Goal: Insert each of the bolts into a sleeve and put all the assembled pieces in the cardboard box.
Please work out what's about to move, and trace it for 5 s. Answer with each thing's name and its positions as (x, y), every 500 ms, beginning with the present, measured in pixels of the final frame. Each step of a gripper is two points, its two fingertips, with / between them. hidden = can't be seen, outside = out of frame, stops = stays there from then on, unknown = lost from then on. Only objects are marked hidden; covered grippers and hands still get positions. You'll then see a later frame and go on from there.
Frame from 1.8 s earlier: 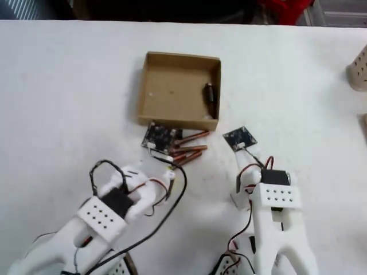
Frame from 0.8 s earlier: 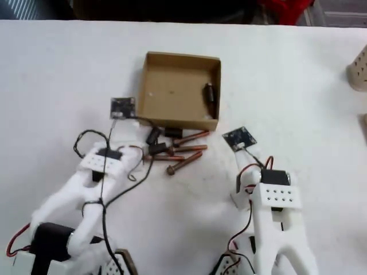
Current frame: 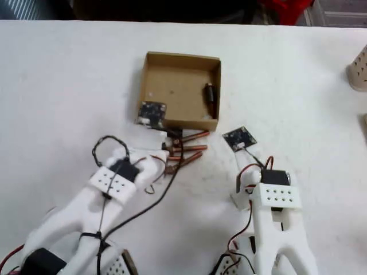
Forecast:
copper bolt: (165, 158) (163, 157) (150, 151) (150, 151) hidden (144, 145) (143, 144) (143, 144) (138, 146) (126, 150) (120, 153)
left gripper: (149, 153)/(155, 156) (153, 150)/(159, 152) (119, 144)/(127, 144) (132, 143)/(152, 147) (139, 145)/(158, 150) (128, 139)/(147, 141) (128, 137)/(148, 139) (132, 137)/(151, 138) (130, 138)/(147, 139) (121, 142)/(132, 143) (120, 144)/(128, 147)

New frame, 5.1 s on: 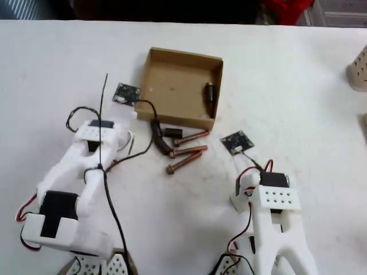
copper bolt: (120, 154) (112, 154) (110, 154) (110, 154) (110, 154) (110, 154) (104, 148) (95, 140) hidden (134, 108) (154, 125)
black sleeve: hidden (224, 164) (191, 120) (178, 104) (170, 103) (164, 129) (154, 152) (155, 153) (155, 154) (155, 155) hidden
left gripper: (121, 144)/(128, 148) (113, 144)/(120, 147) (110, 143)/(118, 147) (110, 143)/(118, 147) (110, 143)/(118, 147) (110, 143)/(118, 147) (103, 139)/(110, 141) (94, 124)/(102, 124) (106, 106)/(115, 107) (128, 107)/(138, 108) (148, 122)/(158, 125)
right gripper: (242, 190)/(253, 185) (220, 166)/(231, 164) (185, 123)/(197, 120) (172, 106)/(183, 103) (164, 105)/(175, 101) (158, 132)/(169, 127) (149, 155)/(160, 148) stops

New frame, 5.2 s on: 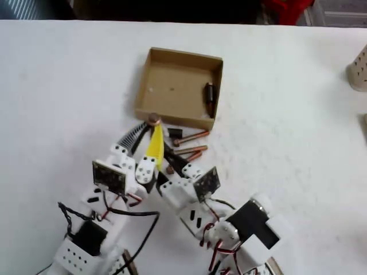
copper bolt: (154, 124) (154, 127) (153, 127) (154, 128) (158, 134) (161, 140) (164, 143) (165, 142) (170, 140) (175, 138) (181, 132)
black sleeve: hidden hidden hidden hidden hidden (161, 149) (163, 148) (165, 147) (170, 144) (174, 141) (180, 134)
left gripper: (148, 121)/(158, 124) (147, 124)/(158, 127) (147, 124)/(158, 127) (149, 126)/(159, 129) (151, 132)/(162, 135) (152, 136)/(169, 142) (150, 134)/(179, 145) (140, 133)/(169, 145) (114, 143)/(141, 150) (89, 153)/(112, 156) (77, 162)/(96, 163)
right gripper: (150, 157)/(161, 150) (150, 157)/(161, 150) (150, 157)/(161, 150) (154, 149)/(165, 144) (154, 149)/(166, 143) (156, 149)/(168, 143) (157, 148)/(170, 142) (158, 147)/(171, 141) (163, 144)/(176, 139) (168, 141)/(181, 137) (173, 134)/(187, 131)

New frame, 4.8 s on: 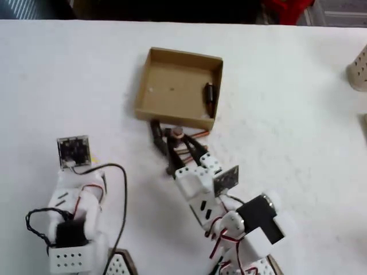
copper bolt: (178, 136) (185, 124) (198, 88) (196, 73) (197, 85) (200, 93) stops
black sleeve: (177, 139) (184, 126) (197, 91) (196, 73) (196, 80) hidden hidden hidden (200, 88) stops
left gripper: (73, 159)/(95, 159) (81, 168)/(97, 170) stops
right gripper: (170, 139)/(184, 136) (177, 127)/(191, 124) (190, 92)/(203, 90) (190, 76)/(202, 73) (192, 82)/(204, 80) (194, 88)/(209, 86) (184, 102)/(199, 98) (171, 119)/(185, 113) (158, 136)/(172, 128) (157, 144)/(170, 135) (159, 147)/(169, 140)

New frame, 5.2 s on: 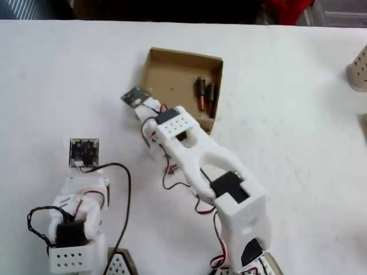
copper bolt: hidden hidden (190, 155) (190, 155) (190, 155) (190, 155) (190, 155) (190, 155) (190, 155) (190, 155) (186, 145)
copper bolt: (185, 164) (185, 165) (186, 166) (186, 166) (186, 166) (186, 166) (186, 166) (186, 166) (186, 166) (186, 166) (173, 155)
left gripper: (81, 168)/(97, 170) (81, 168)/(97, 170) (81, 168)/(97, 170) (103, 165)/(118, 168) (177, 158)/(182, 160) (182, 152)/(186, 153) (182, 143)/(186, 145) (186, 136)/(190, 138) (185, 158)/(191, 161) (179, 168)/(185, 171) (155, 158)/(161, 161)
right gripper: (160, 149)/(169, 142) (166, 145)/(176, 139) (194, 151)/(204, 146) (231, 168)/(241, 164) (241, 171)/(252, 168) stops

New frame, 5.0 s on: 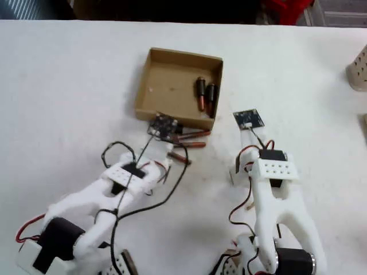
copper bolt: (173, 155) (173, 155) (173, 155) (173, 155) hidden (170, 152) (161, 160) (151, 161) (137, 158) (126, 156) (116, 155)
left gripper: (155, 158)/(161, 161) (134, 153)/(142, 156) (158, 150)/(178, 158) (166, 150)/(188, 161) (167, 149)/(187, 159) (157, 144)/(177, 147) (150, 149)/(169, 153) (143, 150)/(161, 154) (132, 149)/(143, 151) (122, 148)/(131, 150) (113, 148)/(121, 149)
right gripper: (241, 171)/(252, 168) (241, 171)/(252, 168) (241, 171)/(252, 168) (241, 171)/(252, 168) (241, 171)/(252, 168) (241, 171)/(252, 168) (241, 171)/(252, 168) (241, 171)/(252, 168) (241, 171)/(252, 168) (219, 157)/(230, 154) (191, 140)/(202, 136)

